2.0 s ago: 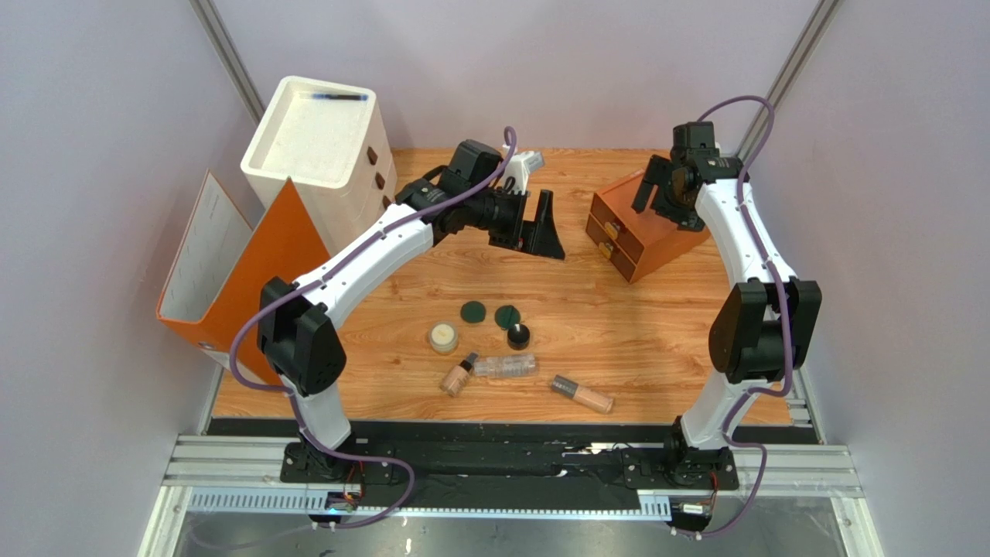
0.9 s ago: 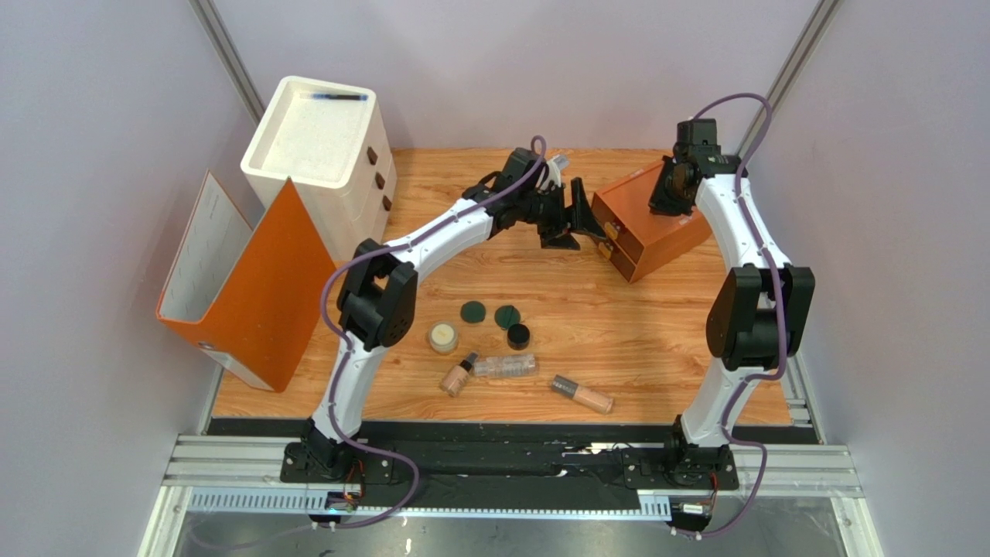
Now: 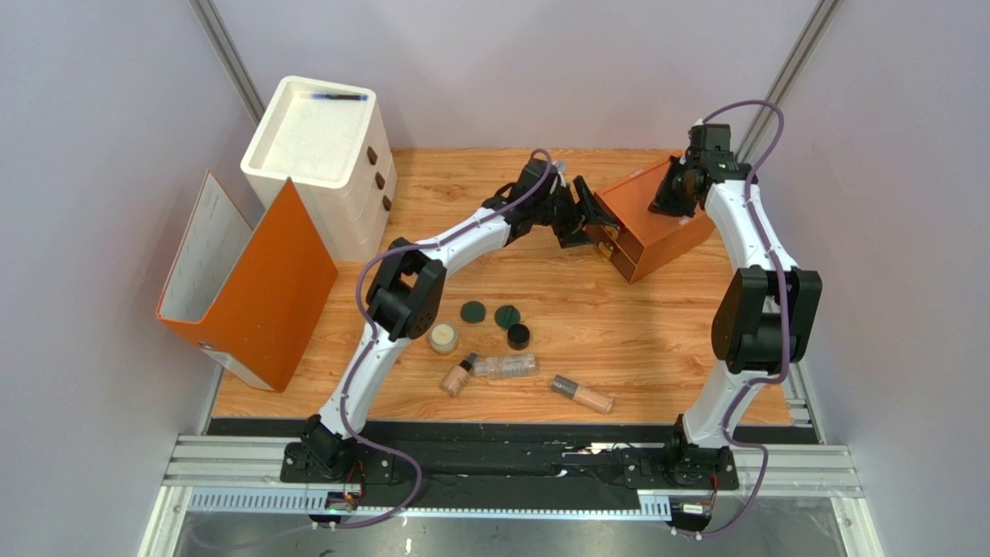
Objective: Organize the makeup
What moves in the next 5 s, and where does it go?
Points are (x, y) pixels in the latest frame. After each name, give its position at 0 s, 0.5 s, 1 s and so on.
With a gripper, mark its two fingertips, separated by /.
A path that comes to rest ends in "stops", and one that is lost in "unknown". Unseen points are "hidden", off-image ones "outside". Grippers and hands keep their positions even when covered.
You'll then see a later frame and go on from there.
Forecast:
clear drawer with gold handle: (639, 220) (640, 220) (637, 221) (608, 235) (600, 238) stops
clear plastic bottle: (504, 365) (504, 365) (504, 365) (504, 365) (504, 365) (504, 365) (504, 365) (504, 364) (501, 360) (548, 299) (604, 241)
left gripper: (596, 243)/(616, 227) (611, 237)/(619, 230) (607, 240)/(613, 234) (569, 256)/(582, 248) (532, 264)/(561, 257) (487, 303)/(515, 300) (507, 360)/(532, 339) (513, 381)/(538, 361) (507, 375)/(522, 363) (542, 312)/(558, 308) (593, 242)/(616, 238)

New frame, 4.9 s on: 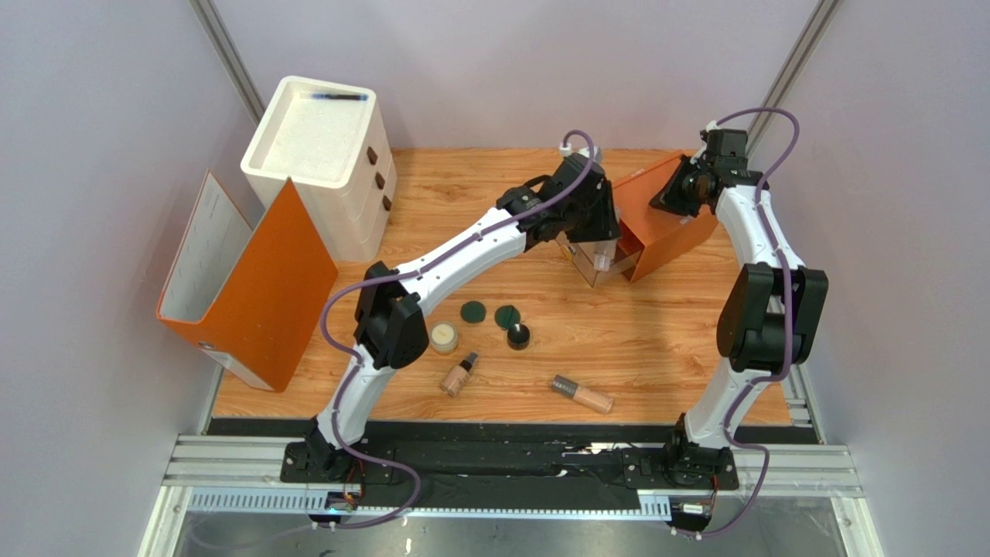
peach tube with grey cap: (582, 395) (582, 395) (582, 395) (582, 395) (582, 395) (584, 392) (599, 339) (608, 234) (614, 212) (598, 216) (586, 230)
left gripper: (594, 241)/(617, 238) (588, 246)/(611, 237) (582, 223)/(614, 216) (573, 354)/(600, 342) (572, 406)/(606, 397) (574, 404)/(595, 397) (585, 355)/(601, 347) (594, 248)/(613, 243) (602, 222)/(623, 215) (589, 224)/(606, 216) (584, 217)/(608, 209)

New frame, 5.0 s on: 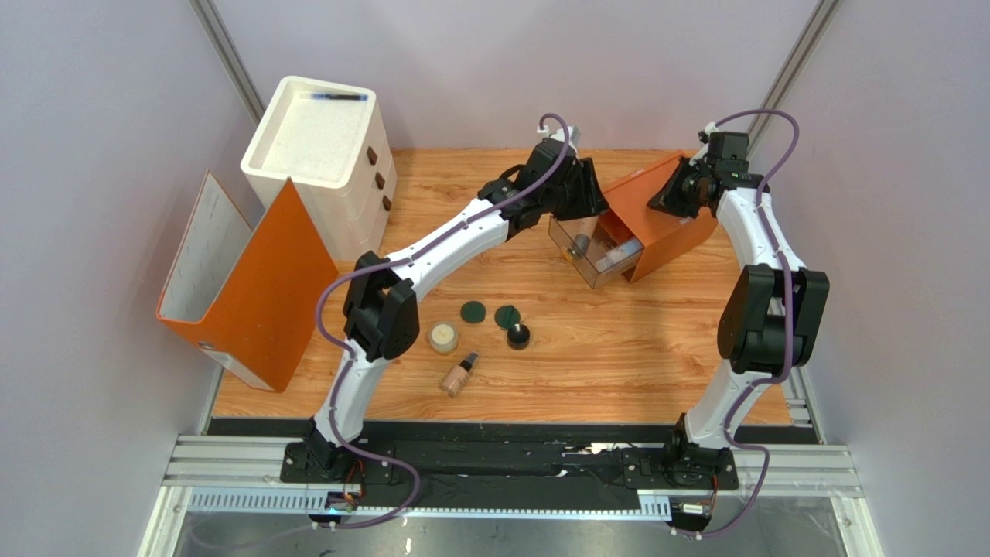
clear drawer with gold handle: (597, 241) (597, 241) (597, 241) (597, 241) (597, 241) (597, 241) (597, 241) (597, 241) (597, 241) (627, 227) (636, 221)
clear plastic bottle: (617, 254) (616, 251) (616, 251) (616, 251) (616, 251) (616, 252) (617, 252) (617, 252) (617, 251) (640, 241) hidden
peach tube with grey cap: (585, 231) (585, 234) (585, 234) (585, 234) (585, 234) (585, 234) (585, 232) (586, 228) (586, 227) (609, 218) hidden
foundation bottle with black cap: (458, 374) (458, 374) (458, 375) (465, 375) (513, 327) (584, 241) (601, 233) (597, 244) (596, 246) (619, 235) hidden
left gripper: (583, 217)/(608, 209) (500, 290)/(518, 284) (445, 367)/(465, 370) (455, 371)/(476, 380) (504, 332)/(522, 336) (578, 248)/(598, 243) (589, 231)/(619, 224) (577, 237)/(589, 232) (538, 247)/(546, 243) (586, 231)/(592, 226) (590, 254)/(598, 249)

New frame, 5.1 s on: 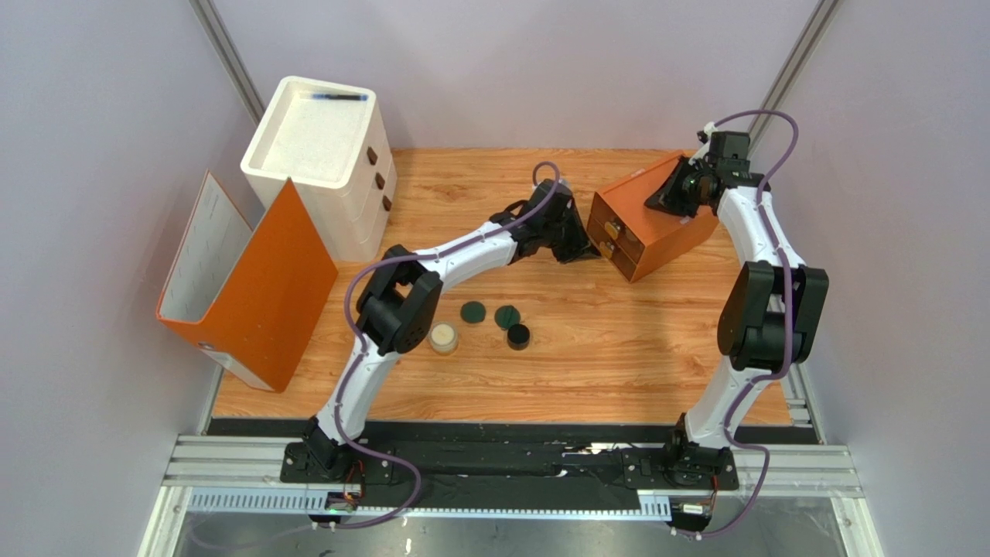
clear drawer with gold handle: (636, 237) (636, 237) (636, 237) (636, 237) (636, 237) (636, 237) (631, 240) (614, 250) (588, 261) stops
left gripper: (591, 258)/(599, 254) (536, 269)/(551, 260) (531, 308)/(548, 304) (580, 269)/(599, 264) (599, 256)/(611, 246) (604, 252)/(612, 245) (600, 256)/(606, 250) (579, 268)/(586, 262) (539, 285)/(551, 279) (515, 285)/(530, 286) (509, 329)/(530, 335)

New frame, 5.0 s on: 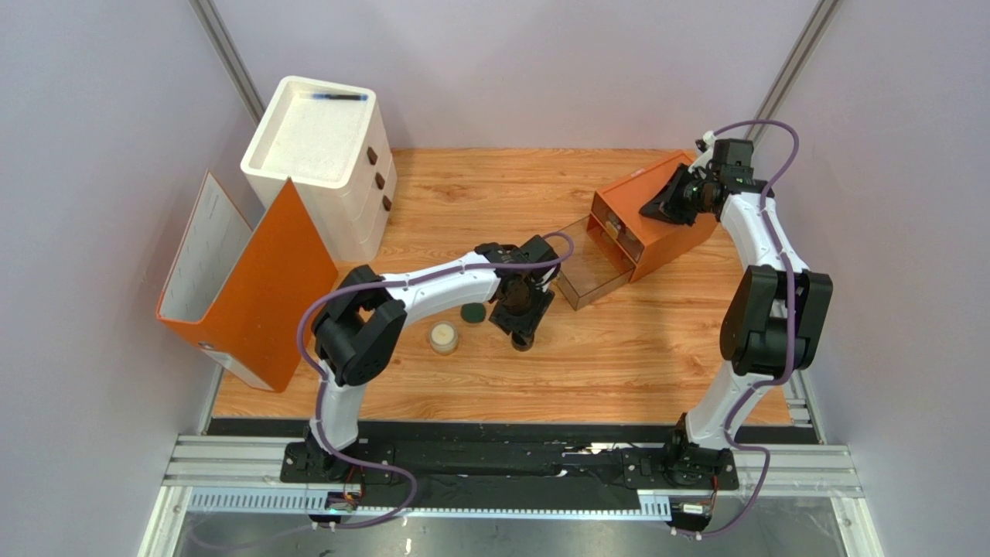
small black jar: (521, 337) (523, 334) (527, 330) (533, 327) hidden hidden hidden (587, 280) stops
left gripper: (509, 333)/(531, 339) (507, 334)/(533, 345) (509, 328)/(540, 342) (522, 325)/(546, 332) (542, 297)/(563, 302) (570, 257)/(588, 262) (578, 267)/(598, 272) (568, 266)/(596, 273) (511, 287)/(536, 296) (445, 316)/(480, 325) (423, 324)/(470, 336)

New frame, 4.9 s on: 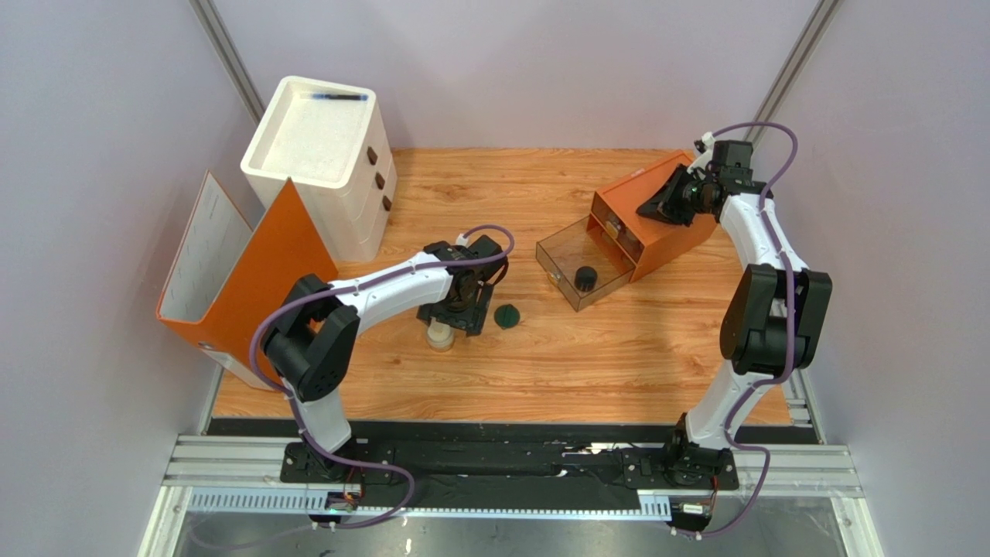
small cream jar: (441, 334) (437, 336) (449, 334) hidden hidden (584, 249) stops
dark green round puff: (507, 316) (507, 316) (507, 316) (507, 316) (507, 316) (507, 316) (507, 316) (507, 316) (515, 320) (559, 266) (596, 244)
left gripper: (424, 322)/(472, 334) (417, 336)/(457, 348) (439, 330)/(466, 336) (532, 244)/(554, 244) (562, 251)/(589, 251) (554, 250)/(588, 249) (501, 287)/(533, 295) (486, 304)/(517, 318) (511, 312)/(521, 316) (549, 261)/(558, 260) (586, 241)/(594, 240)

